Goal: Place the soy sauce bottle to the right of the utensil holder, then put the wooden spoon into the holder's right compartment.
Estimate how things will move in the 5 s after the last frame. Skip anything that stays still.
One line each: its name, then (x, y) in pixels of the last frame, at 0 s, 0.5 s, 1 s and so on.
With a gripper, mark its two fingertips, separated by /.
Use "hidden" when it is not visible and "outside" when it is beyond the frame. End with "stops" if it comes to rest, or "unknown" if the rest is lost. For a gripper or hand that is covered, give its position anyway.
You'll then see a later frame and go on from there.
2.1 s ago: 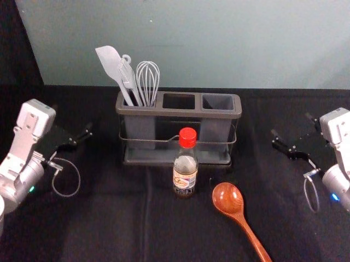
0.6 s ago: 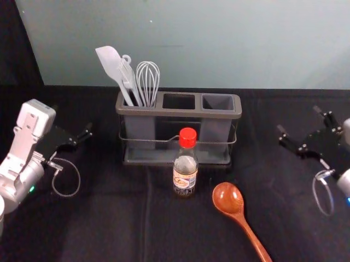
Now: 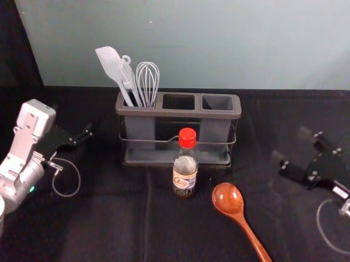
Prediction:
soy sauce bottle with red cap: (185, 163) (185, 163) (185, 163) (185, 163) (185, 163) (186, 163) (187, 154) (191, 133) (206, 114) (238, 99) (279, 101)
robot's right gripper: (272, 157)/(297, 134) (217, 169)/(238, 142) (188, 161)/(208, 133) (172, 152)/(192, 125) (171, 150)/(191, 124) (176, 144)/(187, 129) (178, 141)/(186, 131) (183, 117)/(192, 107) (193, 76)/(202, 65) (233, 65)/(243, 54) (286, 69)/(296, 59)

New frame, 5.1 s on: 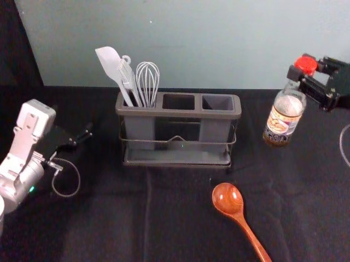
soy sauce bottle with red cap: (288, 103) (279, 116) (265, 127) (257, 131) (254, 130) (253, 130) (252, 131) (251, 130) stops
robot's right gripper: (291, 73)/(302, 64) (279, 93)/(289, 84) (265, 105)/(275, 98) (256, 110)/(266, 102) (255, 108)/(264, 101) (253, 108)/(263, 101) (252, 110)/(262, 103) (248, 112)/(265, 99) (245, 115)/(270, 97) (248, 113)/(274, 94) (261, 111)/(290, 87)

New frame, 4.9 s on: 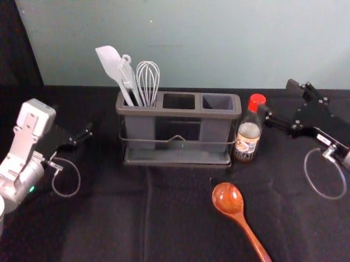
wooden spoon: (240, 219) (240, 219) (240, 219) (240, 219) (240, 219) (240, 219) (240, 219) (240, 219) (239, 219) (239, 213) (238, 192)
robot's right gripper: (259, 109)/(288, 85) (253, 145)/(280, 118) (232, 201)/(258, 179) (214, 205)/(241, 186) (214, 202)/(241, 184) (212, 204)/(239, 185) (210, 205)/(237, 187) (209, 207)/(235, 188) (209, 206)/(234, 188) (211, 204)/(232, 189) (209, 171)/(232, 152)

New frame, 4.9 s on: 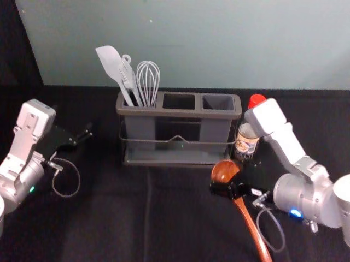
wooden spoon: (239, 205) (232, 139) (231, 91) (230, 47) (223, 27) (217, 29) (216, 38) (214, 58) (214, 74) (213, 88) (213, 94)
robot's right gripper: (209, 183)/(232, 165) (207, 113)/(235, 94) (207, 59)/(240, 42) (206, 16)/outside outside outside (193, 11)/outside (192, 29)/(222, 16) (192, 46)/(220, 32) (192, 64)/(220, 50) (192, 70)/(220, 57)

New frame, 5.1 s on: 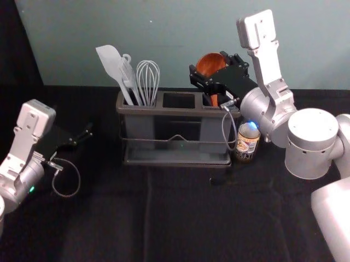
wooden spoon: (213, 96) (212, 101) stops
robot's right gripper: (192, 70)/(220, 57) (190, 72)/(223, 56) (189, 68)/(223, 51) (192, 56)/(228, 39) (211, 60)/(248, 41) (232, 91)/(269, 69) (243, 139)/(276, 117) (234, 167)/(264, 146) (229, 168)/(259, 149) stops

